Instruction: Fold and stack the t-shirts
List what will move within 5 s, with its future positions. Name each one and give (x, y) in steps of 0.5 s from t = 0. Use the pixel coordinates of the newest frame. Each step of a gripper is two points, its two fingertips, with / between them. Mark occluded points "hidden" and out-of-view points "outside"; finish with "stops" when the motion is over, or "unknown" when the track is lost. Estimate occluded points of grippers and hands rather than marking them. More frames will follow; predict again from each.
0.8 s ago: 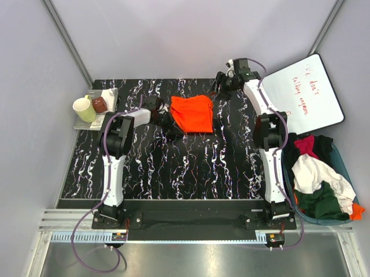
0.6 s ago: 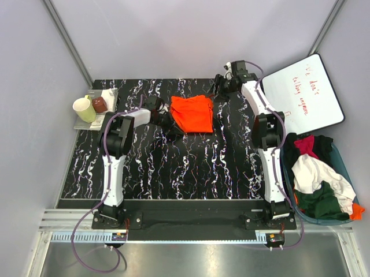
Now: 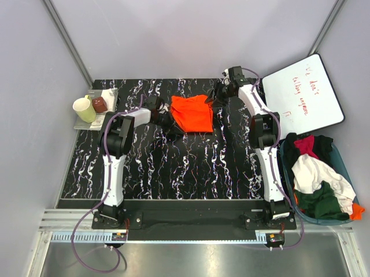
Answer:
folded orange t-shirt: (193, 114) (192, 113) (192, 112) (194, 110) (196, 109) (197, 108) (198, 108) (192, 117) (172, 148) (159, 162) (156, 163)
robot's left gripper: (184, 133)/(184, 133) (184, 133)/(184, 133) (184, 132)/(184, 132) (184, 133)/(184, 133) (181, 134)/(182, 133) (169, 113)/(182, 105) (174, 117)/(186, 109) (185, 124)/(185, 124) (156, 154)/(156, 154) (123, 159)/(142, 152) (153, 154)/(153, 154)
robot's right gripper: (205, 102)/(211, 106) (204, 102)/(206, 103) (205, 102)/(205, 103) (207, 94)/(207, 94) (211, 94)/(216, 97) (218, 93)/(231, 98) (229, 91)/(243, 97) (233, 92)/(249, 99) (230, 103)/(245, 110) (229, 103)/(244, 110) (227, 105)/(242, 112)

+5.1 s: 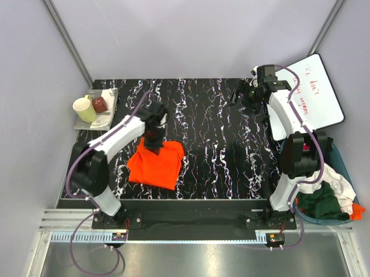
folded orange t-shirt: (156, 163) (156, 163) (156, 164) (147, 166) (121, 172) (116, 173) (111, 174) (100, 175) (90, 175) (85, 174) (84, 174)
robot's left gripper: (158, 153)/(158, 153) (179, 153)/(179, 153) (186, 157)/(186, 157) (173, 163)/(173, 163) (147, 168)/(147, 168) (147, 165)/(147, 165) (145, 176)/(145, 176) (120, 179)/(120, 179) (105, 181)/(105, 181) (100, 147)/(120, 142) (134, 126)/(153, 126)

